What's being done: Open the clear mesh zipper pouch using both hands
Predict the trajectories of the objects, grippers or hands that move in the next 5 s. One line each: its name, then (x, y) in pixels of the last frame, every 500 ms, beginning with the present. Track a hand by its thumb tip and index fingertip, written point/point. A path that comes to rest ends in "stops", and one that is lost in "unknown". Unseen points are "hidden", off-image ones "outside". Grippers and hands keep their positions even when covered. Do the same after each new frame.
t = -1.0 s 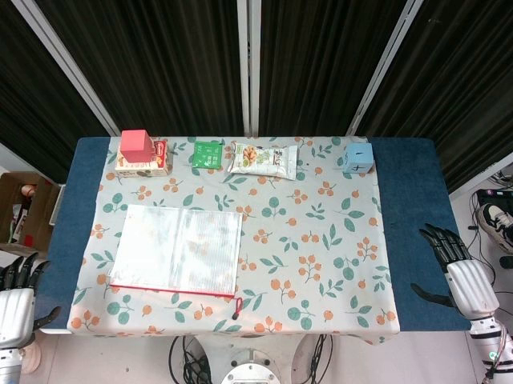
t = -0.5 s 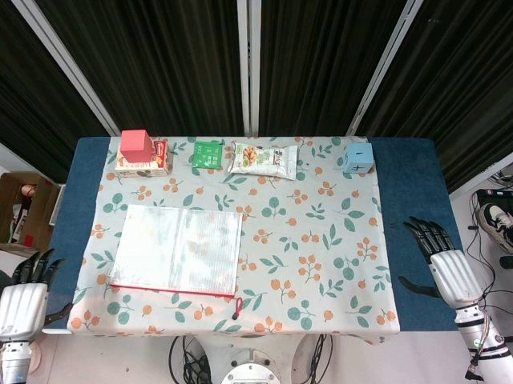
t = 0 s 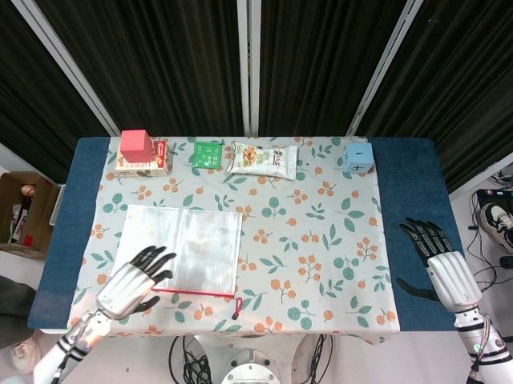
clear mesh zipper pouch: (178, 250) (178, 250) (178, 250) (178, 250) (178, 250) (177, 250) (176, 249) (170, 244) stops
left robot hand: (159, 298)/(172, 274) (223, 305)/(239, 291) (238, 304)/(253, 294) (241, 306)/(256, 296) (242, 306)/(256, 298) (236, 300)/(247, 293) (222, 290)/(228, 280) (208, 277)/(210, 268) (204, 274)/(206, 265) (201, 272)/(202, 263) (198, 270)/(198, 262)
right robot hand: (397, 279)/(400, 224) (406, 283)/(412, 229) (410, 284)/(418, 229) (412, 282)/(421, 228) (413, 282)/(423, 227) (394, 280)/(396, 226) (345, 275)/(328, 223) (283, 270)/(250, 236) (226, 270)/(196, 242) (213, 269)/(192, 240) (206, 265)/(193, 243)

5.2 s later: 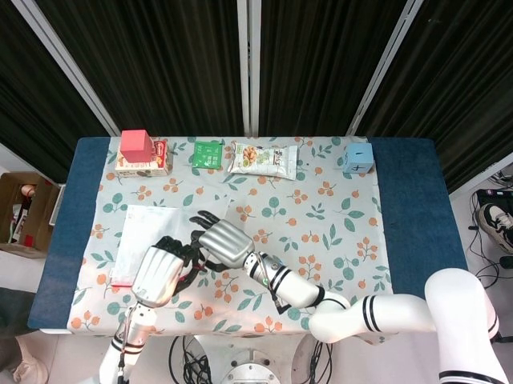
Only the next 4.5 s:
clear mesh zipper pouch: (168, 242) (172, 240) (185, 233) (199, 226) (216, 228) (236, 231) (240, 241) (248, 246) (257, 251) (265, 256)
left robot hand: (197, 270)/(197, 262) (185, 270)/(187, 265) (177, 269)/(177, 263) (171, 270)/(170, 264) (168, 270)/(168, 262) (166, 267)/(166, 255) (168, 267)/(168, 228) (139, 270)/(136, 227) (110, 273)/(104, 226) (80, 276)/(71, 225)
right robot hand: (205, 262)/(195, 245) (206, 253)/(202, 248) (210, 245)/(208, 240) (218, 235)/(216, 230) (246, 235)/(244, 230) (272, 236)/(269, 230) (279, 254)/(276, 249) (319, 256)/(319, 235) (359, 259)/(362, 221) (399, 262)/(405, 207)

